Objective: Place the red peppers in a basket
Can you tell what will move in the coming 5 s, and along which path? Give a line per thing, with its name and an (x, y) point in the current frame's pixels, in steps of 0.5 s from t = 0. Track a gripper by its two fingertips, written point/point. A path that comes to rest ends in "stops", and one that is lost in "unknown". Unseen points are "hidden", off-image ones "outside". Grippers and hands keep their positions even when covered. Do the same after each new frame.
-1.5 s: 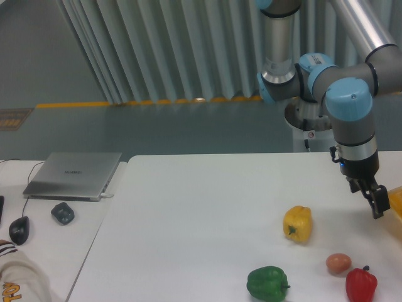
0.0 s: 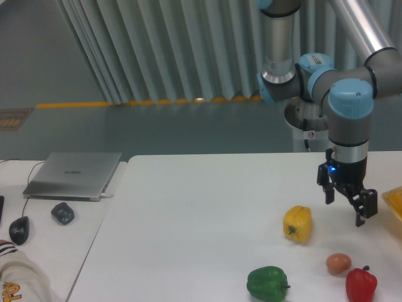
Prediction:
red bell pepper: (361, 286) (361, 286) (361, 286) (361, 286) (361, 286) (361, 286) (361, 286) (361, 286) (362, 286) (363, 286) (371, 279)
gripper: (358, 223)/(329, 204) (366, 227)/(332, 211) (382, 245)/(340, 236) (387, 268)/(343, 261) (382, 277)/(341, 269) (394, 282)/(351, 274) (393, 283)/(350, 277) (390, 286)/(348, 279) (388, 287)/(347, 280) (379, 287)/(354, 283) (384, 281)/(360, 278)

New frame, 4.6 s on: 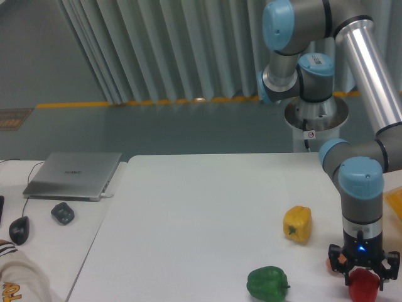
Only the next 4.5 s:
red bell pepper: (364, 286) (372, 278) (381, 251) (394, 222) hidden hidden hidden hidden hidden hidden
gripper: (379, 287)/(354, 283) (386, 279)/(362, 276) (397, 255)/(372, 247) outside/(387, 213) outside outside outside outside outside/(401, 174) (401, 202)/(383, 175)

